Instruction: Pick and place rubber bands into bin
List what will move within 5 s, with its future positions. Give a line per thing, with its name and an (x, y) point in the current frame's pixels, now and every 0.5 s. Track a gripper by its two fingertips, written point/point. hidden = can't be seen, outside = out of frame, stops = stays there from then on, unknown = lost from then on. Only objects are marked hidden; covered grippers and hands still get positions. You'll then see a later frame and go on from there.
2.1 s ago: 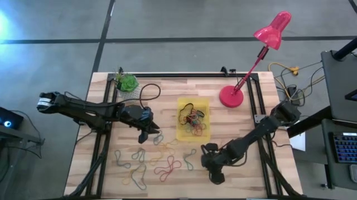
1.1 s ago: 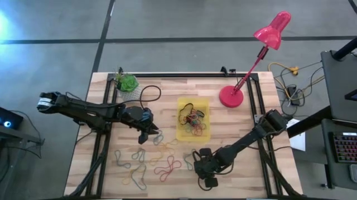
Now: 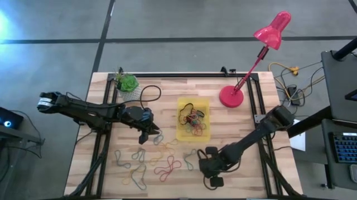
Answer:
orange rubber band: hidden hidden (203, 141) (194, 119) stops
robot's left gripper: (160, 130)/(160, 133) (160, 130)/(160, 133) (161, 130)/(161, 132) (163, 129)/(163, 131) (164, 127)/(164, 130) (163, 126)/(164, 129) (161, 128)/(161, 131) (157, 133)/(158, 135) (157, 132)/(159, 135) (156, 132)/(158, 139) (155, 133)/(157, 140)
robot's right gripper: (208, 171)/(208, 171) (205, 165)/(205, 165) (203, 138)/(203, 138) (199, 113)/(199, 113) (195, 109)/(195, 109) (196, 113)/(196, 113) (195, 121)/(195, 118) (207, 133)/(207, 129) (218, 134)/(218, 130) (222, 138)/(222, 134) (222, 139)/(223, 134)

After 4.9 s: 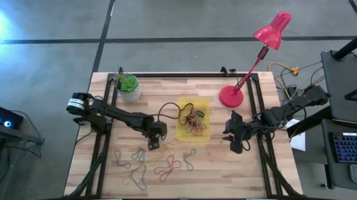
blue-grey rubber band: hidden hidden hidden hidden hidden (182, 120) (185, 119) (189, 119) (191, 118) stops
robot's left gripper: (155, 133)/(157, 140) (156, 134)/(157, 141) (157, 137)/(158, 139) (161, 134)/(161, 134) (169, 127)/(169, 127) (181, 116)/(181, 116) (188, 112)/(188, 112) (188, 111)/(189, 113) (171, 135)/(171, 138) (150, 147)/(150, 149) (141, 148)/(141, 150)

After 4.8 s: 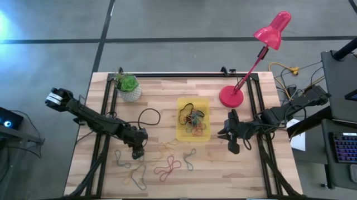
grey-green rubber band: (139, 155) (139, 155) hidden hidden hidden (156, 149) (169, 138) (183, 125) (191, 126) (191, 129) (190, 130)
robot's left gripper: (143, 148)/(144, 150) (139, 147)/(139, 150) (141, 149)/(142, 152) (142, 151)/(142, 152) (143, 151)/(143, 151) (152, 148)/(152, 148) (170, 128)/(170, 129) (181, 112)/(181, 112) (194, 119)/(194, 119) (193, 116)/(194, 117) (191, 115)/(192, 117)

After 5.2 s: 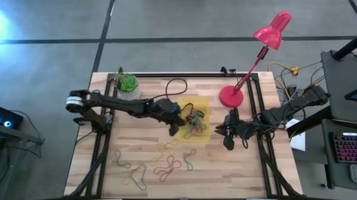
robot's left gripper: (185, 123)/(186, 124) (160, 144)/(160, 146) (132, 160)/(133, 162) (122, 164)/(122, 166) (119, 165)/(119, 167) (120, 166)/(120, 168) (121, 164)/(121, 166) (122, 166)/(123, 167) (125, 167)/(125, 167) (127, 168)/(127, 168) (141, 155)/(141, 155)

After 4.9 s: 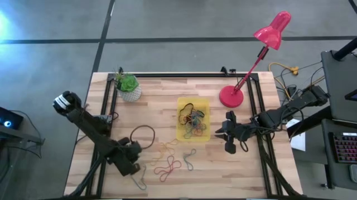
blue-grey rubber band: hidden (161, 138) (169, 131) (184, 118) (189, 118) (189, 119) (189, 120) (189, 121) (189, 123) stops
robot's left gripper: (139, 158)/(139, 158) (152, 145)/(152, 145) (169, 128)/(169, 128) (181, 115)/(181, 115) (187, 115)/(187, 115) (188, 114)/(188, 114) (189, 116)/(189, 116) (188, 113)/(189, 116) (190, 111)/(191, 115) (190, 118)/(191, 121) (186, 126)/(186, 130)
robot's right gripper: (215, 136)/(215, 133) (215, 136)/(215, 133) (215, 136)/(215, 133) (214, 136)/(215, 133) (215, 136)/(215, 133) (215, 136)/(215, 133) (214, 132)/(214, 130) (213, 129)/(214, 127) (212, 125)/(213, 124) (208, 124)/(209, 122) (202, 133)/(203, 131)

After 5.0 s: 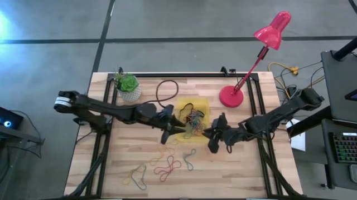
robot's left gripper: (186, 126)/(186, 130) (164, 141)/(163, 144) (154, 152)/(153, 155) (151, 152)/(151, 156) (163, 143)/(163, 147) (167, 139)/(167, 143) (170, 139)/(170, 142) (169, 138)/(169, 142) (169, 139)/(169, 142) (170, 142)/(170, 145) (168, 144)/(168, 144)
robot's right gripper: (202, 133)/(203, 131) (197, 136)/(198, 134) (197, 149)/(197, 147) (197, 154)/(197, 152) (197, 153)/(197, 150) stops

